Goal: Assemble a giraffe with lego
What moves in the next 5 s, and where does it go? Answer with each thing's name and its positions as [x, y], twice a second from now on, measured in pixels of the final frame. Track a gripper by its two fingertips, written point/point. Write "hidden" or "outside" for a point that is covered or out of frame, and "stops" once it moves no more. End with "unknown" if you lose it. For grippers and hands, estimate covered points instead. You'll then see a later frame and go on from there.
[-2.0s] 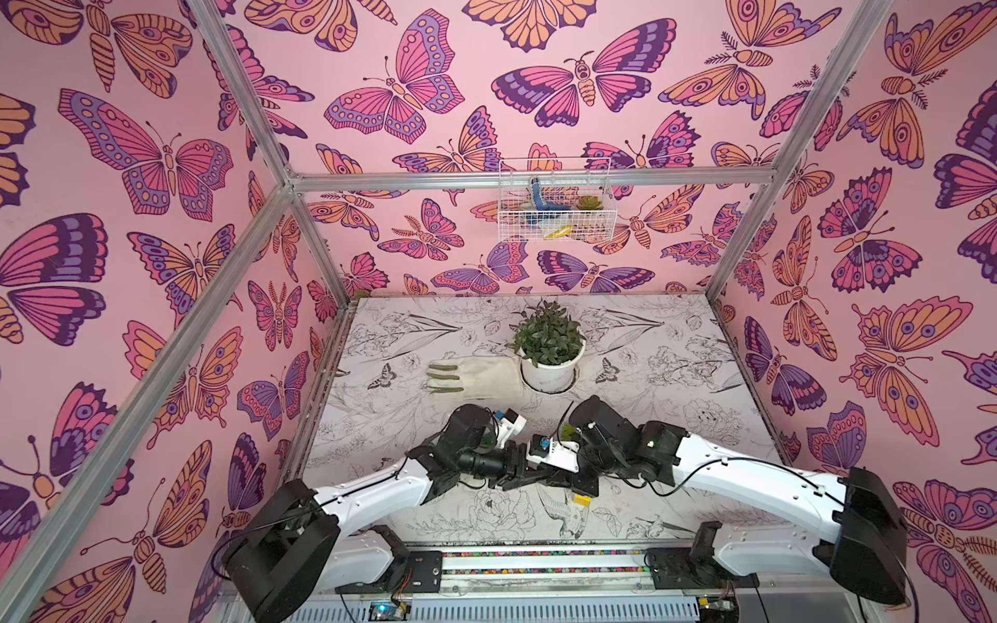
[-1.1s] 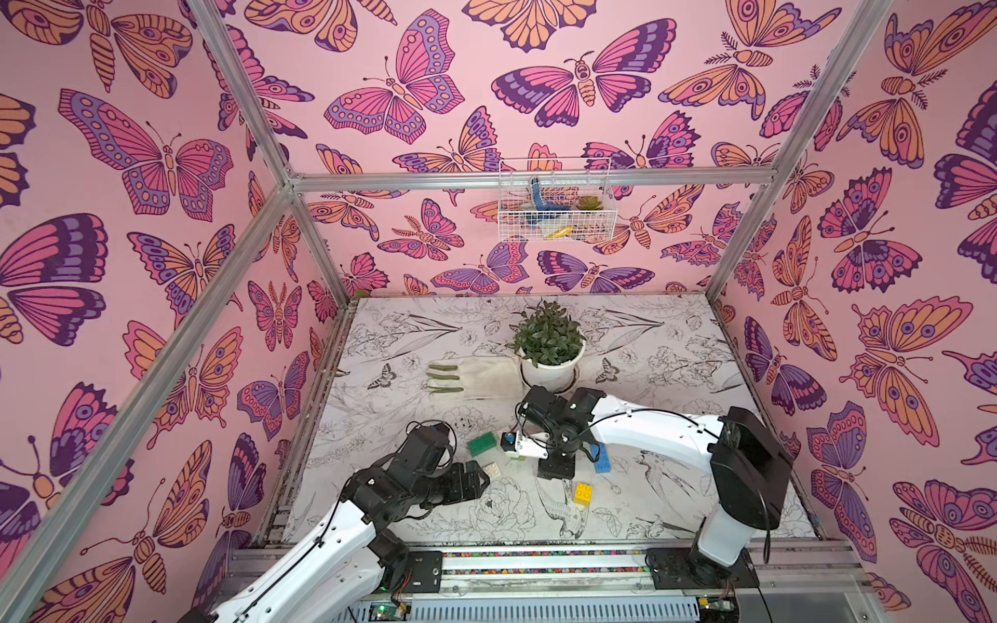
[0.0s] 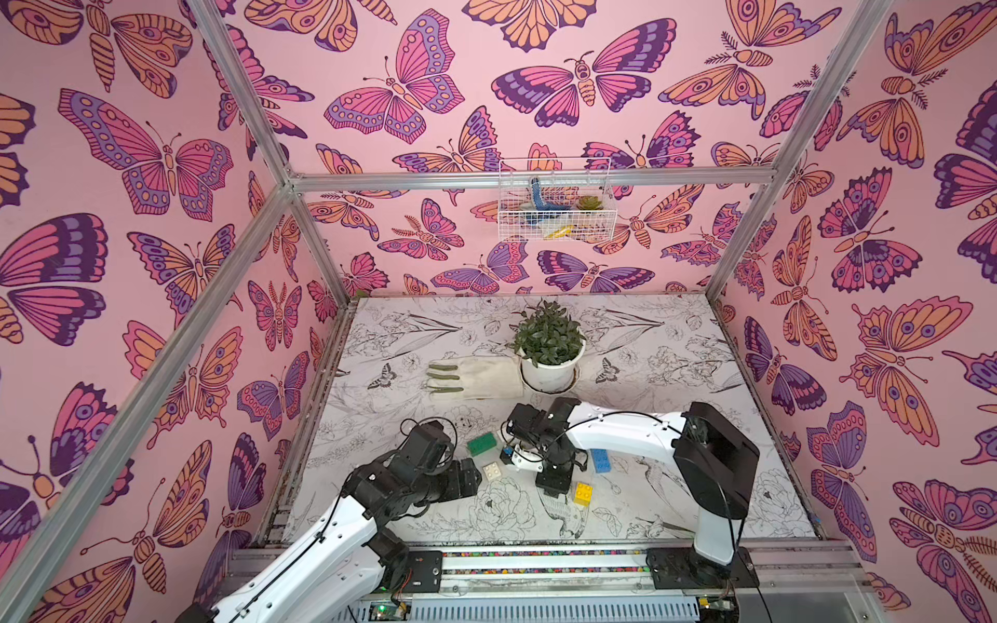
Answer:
long blue lego brick: [600, 459] [600, 459] [600, 459] [600, 459] [601, 459] [601, 459] hidden hidden [558, 478] stops
robot's right gripper: [551, 495]/[554, 482] [544, 495]/[552, 470] [591, 452]/[618, 439] [590, 462]/[614, 452] [595, 462]/[607, 457] [595, 462]/[607, 457] [585, 449]/[595, 441] [569, 480]/[575, 466] [559, 490]/[564, 477] stops

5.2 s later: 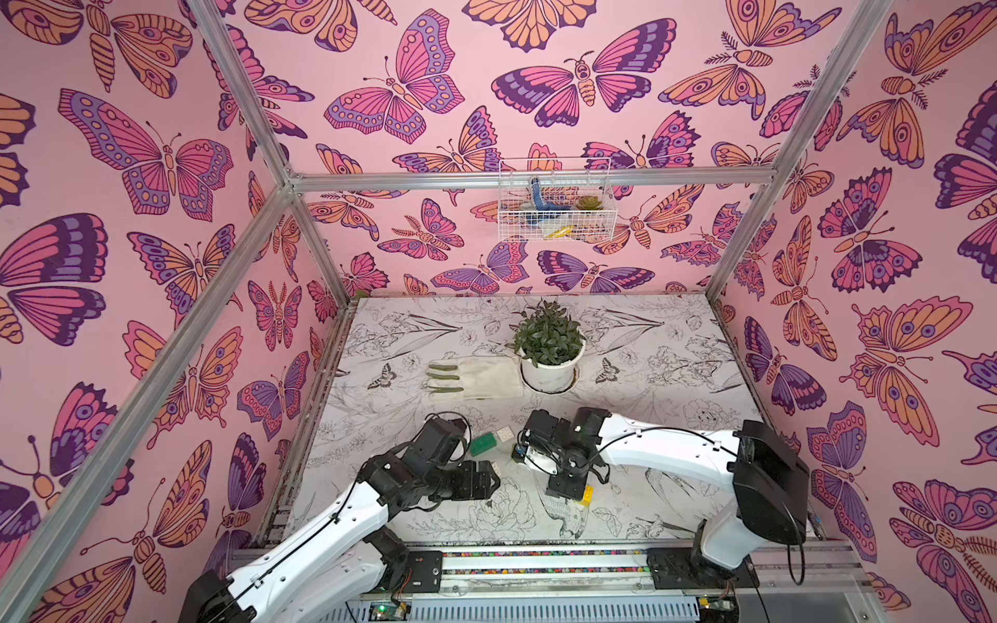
long blue lego brick: [556, 478] hidden hidden hidden hidden [550, 475] [556, 478] [559, 478] [565, 475] [567, 473] [585, 478]
robot's left gripper: [465, 486]/[499, 483] [464, 487]/[498, 484] [463, 494]/[497, 490] [466, 493]/[499, 488] [466, 493]/[499, 488] [477, 485]/[511, 481] [515, 476]/[545, 477] [520, 473]/[548, 473] [528, 472]/[554, 473] [526, 470]/[554, 471] [516, 469]/[546, 470]
robot's right gripper: [561, 493]/[565, 479] [563, 492]/[566, 478] [561, 490]/[564, 476] [561, 490]/[564, 476] [550, 488]/[557, 466] [572, 485]/[590, 459] [577, 481]/[603, 466] [575, 475]/[601, 462] [578, 470]/[605, 458] [580, 468]/[606, 454] [570, 471]/[591, 452]

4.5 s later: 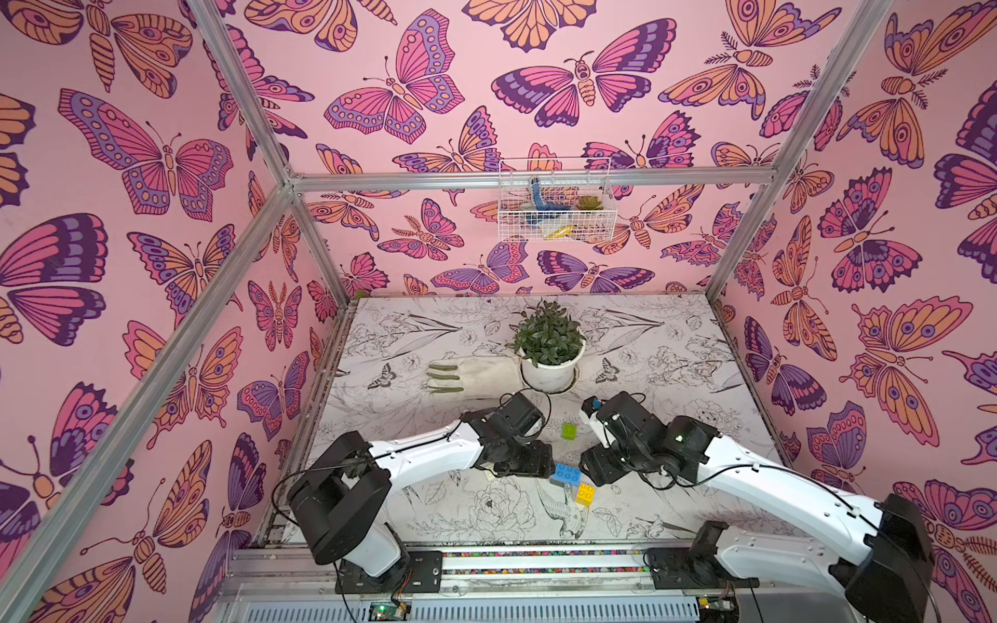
long blue lego brick: [567, 473] [585, 478] [597, 481] hidden hidden [579, 481] [573, 474] stops
yellow square lego brick: [584, 494] [584, 494] [584, 494] [585, 494] [572, 510] [517, 568] [508, 561] [508, 561] [508, 561] hidden hidden
robot's left gripper: [526, 470]/[554, 471] [516, 469]/[546, 470] [496, 482]/[526, 481] [495, 480]/[524, 478] [493, 476]/[522, 473] [493, 477]/[523, 474] [467, 507]/[503, 507] [476, 533]/[517, 540] [492, 557]/[532, 562] [498, 558]/[519, 559] [505, 510]/[521, 505]
robot's right gripper: [580, 468]/[606, 454] [570, 471]/[591, 452] [573, 475]/[595, 455] [580, 486]/[603, 469] [582, 487]/[596, 476] [581, 484]/[591, 475] [567, 474]/[583, 461] [567, 456]/[591, 441] [579, 456]/[610, 444] stops

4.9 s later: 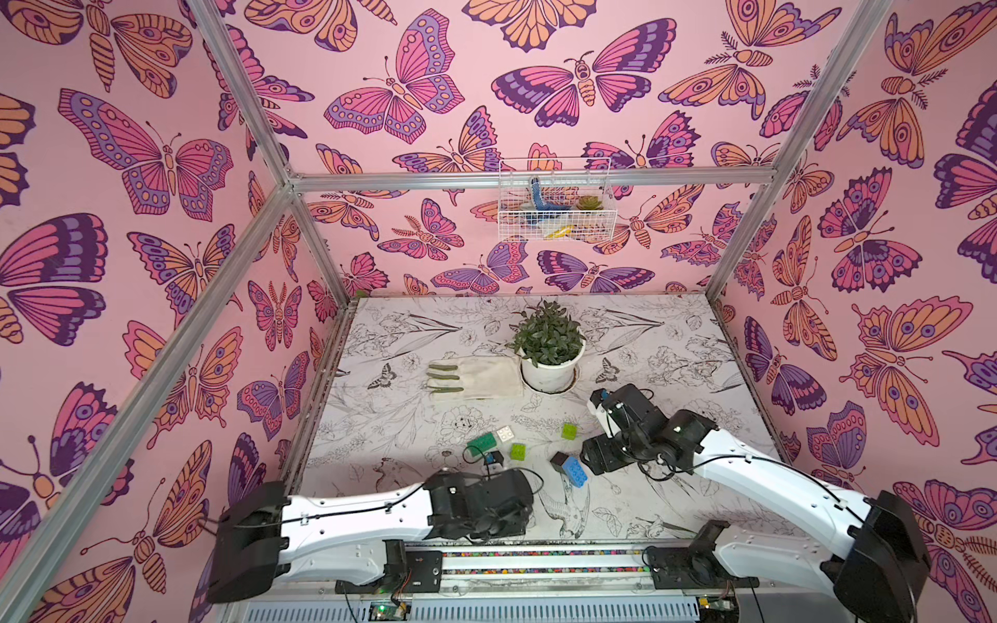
yellow square lego brick: hidden hidden [533, 497] [531, 495] [535, 494] [548, 496] [555, 499] stops
robot's left gripper: [507, 522]/[526, 519] [519, 497]/[532, 490] [535, 498]/[547, 492] [535, 498]/[547, 492] [534, 498]/[548, 491] [509, 494]/[532, 484] [488, 491]/[515, 481] stops
robot's right gripper: [582, 458]/[612, 448] [557, 504]/[578, 468] [536, 512]/[552, 475] [532, 505]/[540, 481] [531, 504]/[537, 487] [551, 503]/[557, 490] [547, 504]/[554, 492] [554, 508]/[561, 495] [554, 510]/[563, 495] [561, 478]/[578, 457] [572, 482]/[589, 462]

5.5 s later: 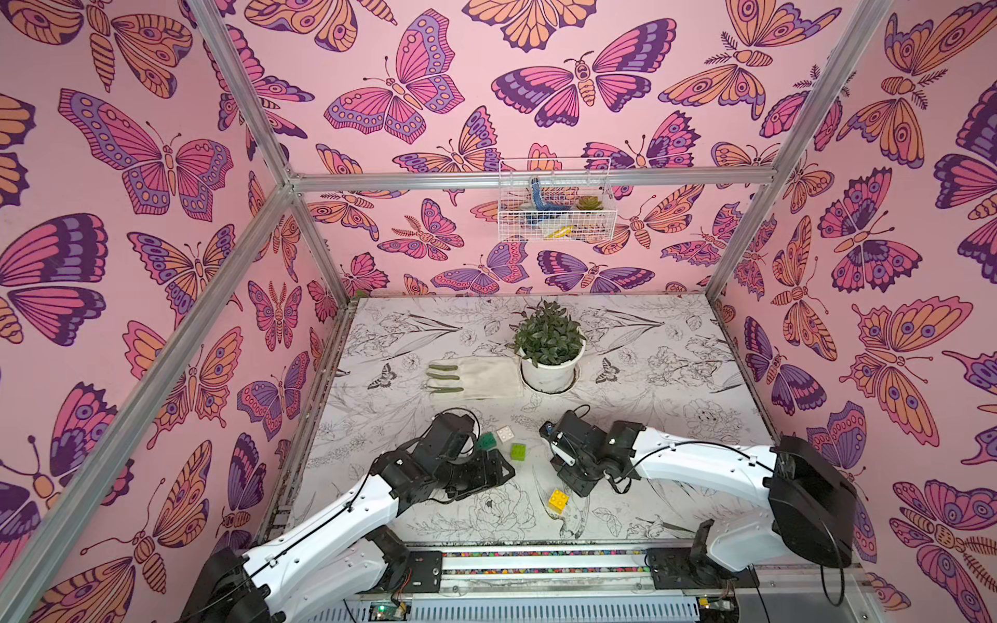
long blue lego brick: hidden hidden hidden [556, 452] [555, 473] [555, 485] stops
robot's left gripper: [487, 483]/[513, 472] [485, 481]/[512, 470] [484, 482]/[511, 471] [469, 493]/[497, 486] stops
robot's right gripper: [566, 482]/[581, 464] [568, 478]/[580, 464] [561, 462]/[569, 452] [547, 451]/[556, 440] [542, 475]/[550, 463] [539, 487]/[547, 475] stops

